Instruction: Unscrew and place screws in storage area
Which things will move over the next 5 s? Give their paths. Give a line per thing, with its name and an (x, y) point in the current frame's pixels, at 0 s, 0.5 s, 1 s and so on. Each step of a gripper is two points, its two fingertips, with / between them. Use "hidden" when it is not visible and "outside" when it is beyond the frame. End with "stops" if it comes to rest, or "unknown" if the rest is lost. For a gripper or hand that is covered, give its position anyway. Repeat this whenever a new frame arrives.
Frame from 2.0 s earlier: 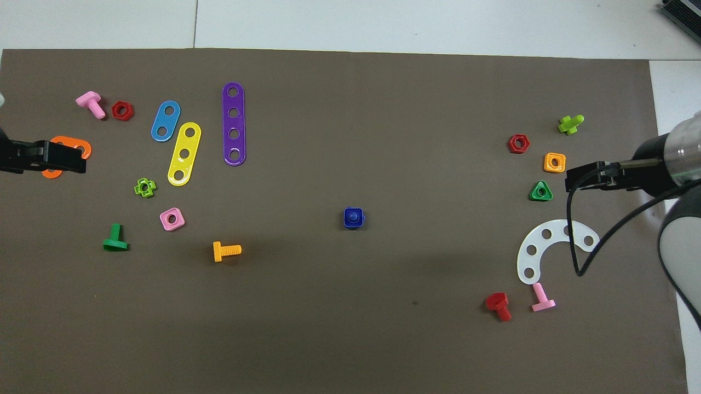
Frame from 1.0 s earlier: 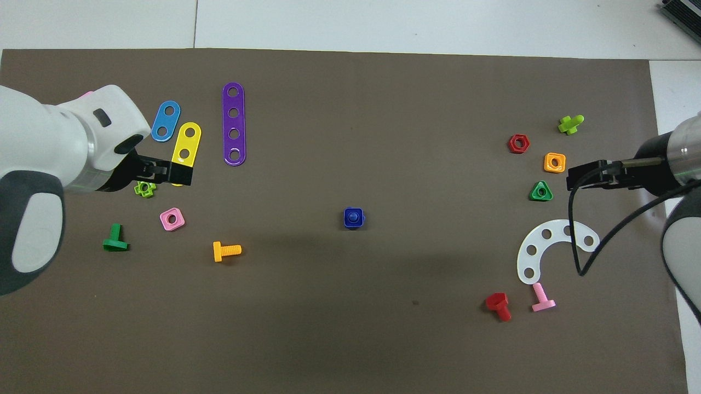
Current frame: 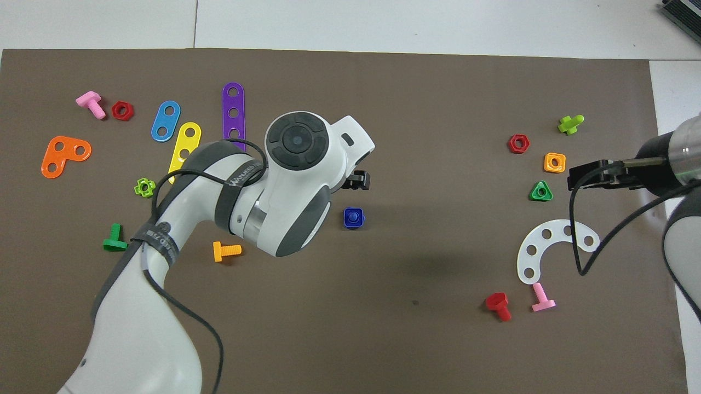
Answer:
blue square nut: (353, 218) hidden hidden hidden hidden hidden (252, 174) (221, 189) stops
robot's left gripper: (351, 180)/(309, 176) (369, 203)/(333, 197) (369, 214)/(337, 208) (365, 215)/(341, 210) (360, 215)/(342, 211) (341, 192)/(321, 189) (264, 168)/(244, 168) (228, 183)/(209, 182) (211, 182)/(173, 179) (118, 206)/(70, 206) (71, 188)/(12, 189)
robot's right gripper: (633, 181)/(575, 182) (633, 181)/(575, 182) (633, 181)/(575, 182) (633, 181)/(575, 182) (633, 181)/(575, 182) (633, 181)/(575, 182) (633, 181)/(574, 183) (589, 183)/(533, 183) (470, 173)/(424, 173) (394, 187)/(353, 187) (368, 204)/(336, 206)

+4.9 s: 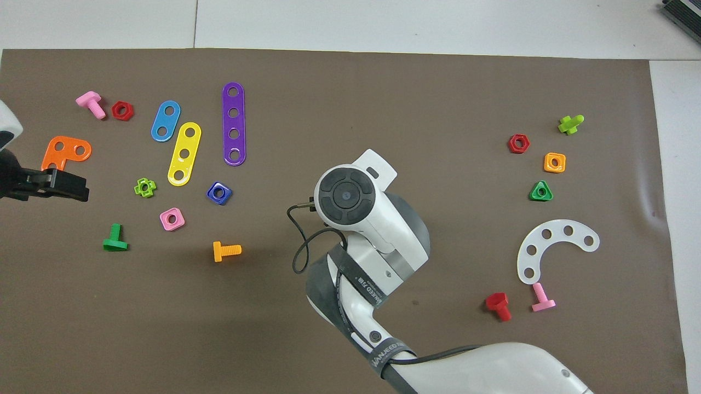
blue triangular-head screw: hidden hidden hidden hidden (478, 200) (496, 192) (501, 190) stops
robot's left gripper: (80, 193)/(23, 193) (66, 181)/(6, 182) (60, 158)/outside (39, 149)/outside (53, 168)/outside (56, 179)/outside (56, 179)/outside (58, 179)/outside (63, 178)/outside (128, 169)/(78, 168) (102, 156)/(46, 155)
robot's right gripper: (372, 200)/(338, 202) (366, 210)/(342, 212) (372, 201)/(364, 201) (438, 193)/(430, 194) (497, 186)/(489, 188) (513, 177)/(504, 179) (514, 176)/(506, 178) (520, 183)/(507, 185) (547, 179)/(504, 183) (586, 163)/(534, 162) (635, 155)/(573, 151)

